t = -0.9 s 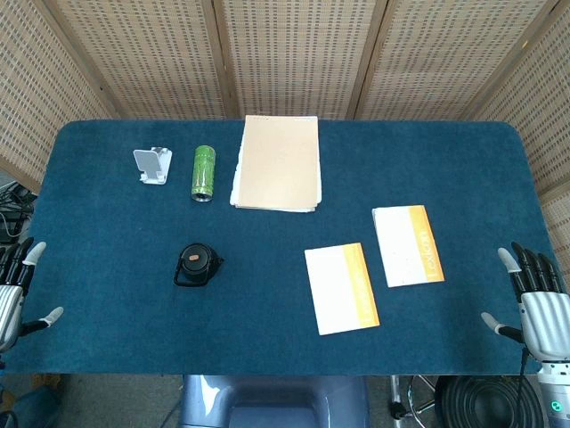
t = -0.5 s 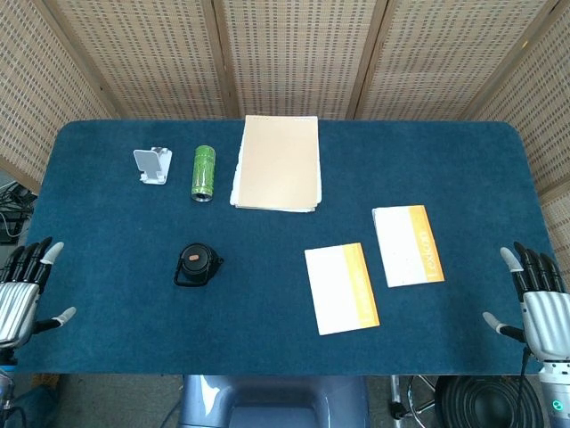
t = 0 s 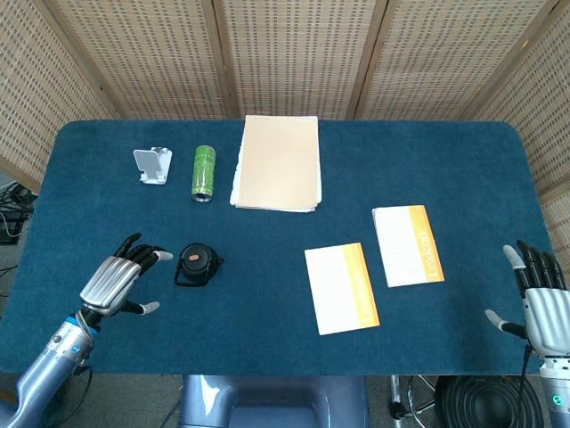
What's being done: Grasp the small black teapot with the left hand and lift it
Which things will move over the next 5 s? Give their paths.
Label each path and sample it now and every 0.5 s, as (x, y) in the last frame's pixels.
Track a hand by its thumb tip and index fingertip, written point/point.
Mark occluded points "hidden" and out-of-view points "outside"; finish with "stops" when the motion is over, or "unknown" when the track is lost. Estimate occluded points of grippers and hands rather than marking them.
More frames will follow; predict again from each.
small black teapot: (198, 265) (198, 265) (198, 265) (198, 265) (198, 265) (198, 264) (195, 267) (184, 276) (172, 282) (165, 285) (162, 281)
left hand: (158, 305)/(171, 256) (183, 309)/(195, 267) (190, 313)/(201, 274) (191, 316)/(202, 279) (190, 318)/(200, 281) (192, 319)/(200, 280) (188, 313)/(190, 283) (181, 303)/(172, 288) (182, 297)/(159, 288) (175, 279)/(153, 285) (166, 266)/(149, 282)

